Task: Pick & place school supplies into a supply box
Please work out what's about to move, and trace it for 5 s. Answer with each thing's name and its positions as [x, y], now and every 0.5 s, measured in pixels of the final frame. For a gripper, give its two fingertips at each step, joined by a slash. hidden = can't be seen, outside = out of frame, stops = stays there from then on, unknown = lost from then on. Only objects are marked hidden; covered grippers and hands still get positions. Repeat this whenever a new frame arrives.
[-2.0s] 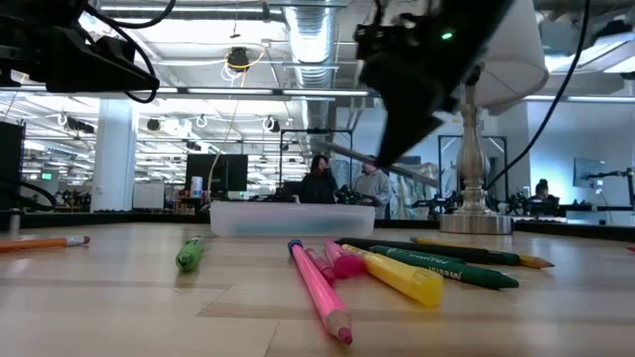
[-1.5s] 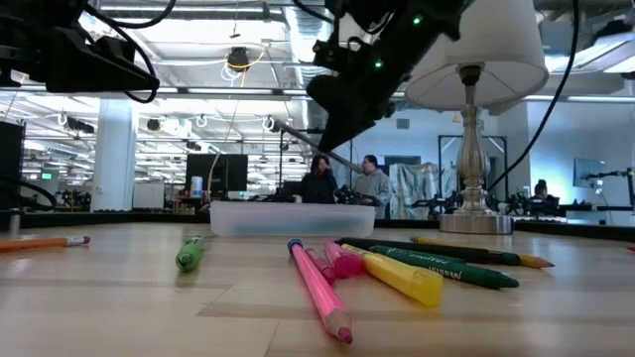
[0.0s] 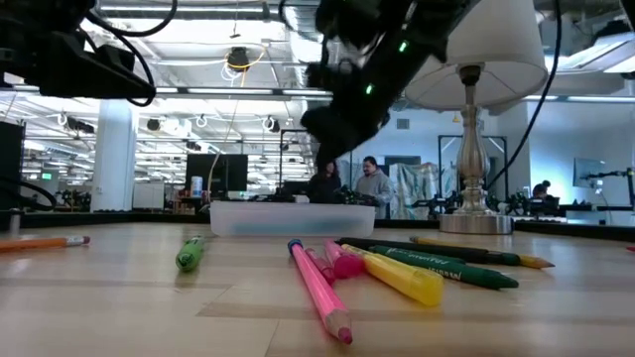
robot's left gripper: [155, 91]/[143, 91] [126, 78]/[102, 68] [96, 148]/[73, 136] [43, 204]/[18, 194] [5, 251]/outside outside outside outside outside [20, 256]/[9, 257] [47, 250]/[41, 251]
robot's right gripper: [317, 164]/[322, 161] [370, 113]/[372, 111] [409, 119]/[410, 118] [430, 112]/[430, 111] [433, 102]/[432, 102] stops

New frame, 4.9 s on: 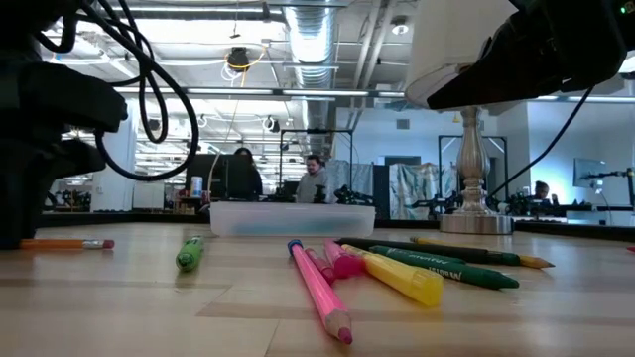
orange pencil: [22, 244] [73, 238] [79, 236] [81, 236] [88, 230] [122, 206] [209, 147] hidden hidden hidden hidden
robot's left gripper: [34, 253]/[25, 254] [88, 241]/[87, 242] [92, 245]/[90, 246] [97, 245]/[97, 245] [110, 236]/[110, 236] [156, 200]/[156, 200] [242, 129]/[242, 129] [283, 130]/[283, 130] [259, 155]/[259, 155] [223, 160]/[222, 161] [212, 204]/[207, 209]
robot's right gripper: [429, 103]/[428, 104] [429, 103]/[428, 104] [429, 103]/[428, 104] [429, 103]/[428, 104] [429, 104]/[429, 104] [426, 106]/[426, 106] [413, 121]/[414, 121] [413, 123]/[413, 123] [418, 131]/[418, 131] [419, 132]/[419, 132] [419, 140]/[419, 140]

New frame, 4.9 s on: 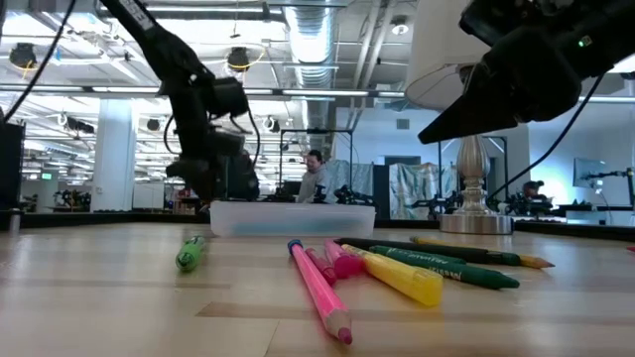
orange pencil: hidden hidden hidden hidden hidden [256, 166] [269, 152] [274, 150] [284, 169] [285, 190] hidden
robot's left gripper: [212, 199]/[208, 204] [216, 206]/[212, 210] [215, 206]/[214, 207] [216, 206]/[216, 207] [225, 206]/[225, 207] [227, 177]/[228, 177] [240, 157]/[240, 158] [244, 155]/[245, 155] [254, 183]/[254, 183] [250, 209]/[251, 209] [253, 205]/[256, 207]
robot's right gripper: [419, 139]/[420, 139] [418, 141]/[418, 141] [418, 141]/[418, 141] [418, 142]/[418, 141] [418, 142]/[419, 141] [419, 142]/[419, 142] [416, 138]/[417, 138] [417, 139]/[417, 140] [406, 142]/[408, 143] stops

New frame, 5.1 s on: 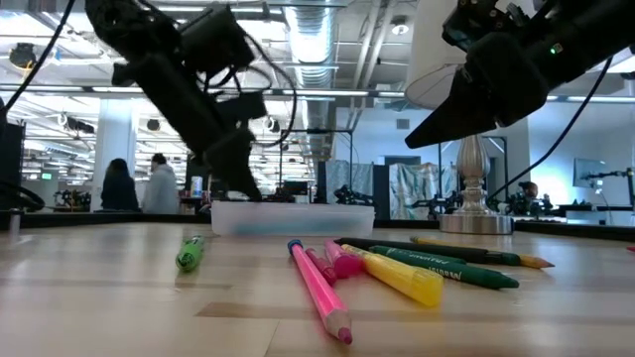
yellow pencil: [482, 252] [482, 252] [482, 252] [482, 252] [482, 252] [496, 252] [505, 252] [514, 251] [531, 252] [538, 249] [507, 206]
robot's left gripper: [259, 198]/[262, 200] [244, 131]/[239, 133] [160, 137]/[144, 145] [165, 140]/[151, 149] [163, 144]/[149, 154] [160, 148]/[146, 157] [155, 154]/[140, 163] stops
robot's right gripper: [407, 144]/[408, 144] [408, 145]/[409, 147] [417, 153]/[421, 158] [452, 178]/[457, 183] [429, 228]/[437, 230] [438, 247]/[446, 245] [470, 252]/[478, 250] [495, 263]/[495, 263] [539, 272]/[539, 272] [531, 251]/[531, 251] [512, 214]/[512, 214]

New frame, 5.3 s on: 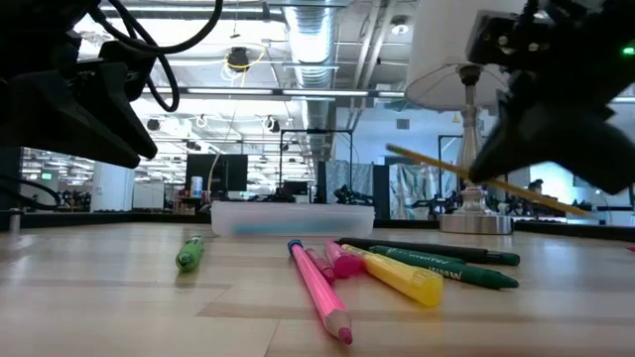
yellow pencil: [489, 180] [408, 152] [334, 144] [310, 147] hidden hidden hidden hidden hidden hidden hidden
robot's left gripper: [155, 155]/[140, 163] [154, 155]/[140, 163] [143, 169]/[130, 179] [135, 156]/[124, 166] [134, 159]/[123, 168] [134, 159]/[123, 168] [131, 161]/[119, 170] [125, 158]/[108, 166] [183, 199]/[162, 207] [214, 226]/[192, 234] [202, 264]/[181, 270]
robot's right gripper: [472, 177]/[472, 177] [402, 152]/[402, 152] [327, 144]/[327, 144] [302, 147]/[302, 147] [295, 151]/[297, 150] [298, 158]/[301, 157] [303, 144]/[305, 143] [384, 143]/[385, 142] [442, 142]/[443, 142] [447, 131]/[447, 130] [445, 129]/[445, 128]

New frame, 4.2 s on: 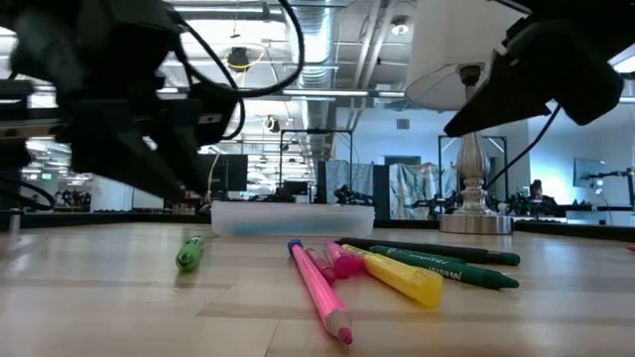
light green pen: [190, 254] [193, 251] [195, 249] [197, 246] [197, 246] [198, 244] [220, 213] [247, 173] [295, 178] [296, 192] hidden
robot's left gripper: [205, 194]/[184, 201] [209, 252]/[186, 259] [189, 272]/[174, 276] [169, 279]/[159, 282] [169, 279]/[157, 282] [184, 257]/[175, 262] [205, 235]/[200, 238] [242, 175]/[240, 179] [294, 177]/[294, 181] [294, 193]/[295, 195] [293, 191]/[294, 198]

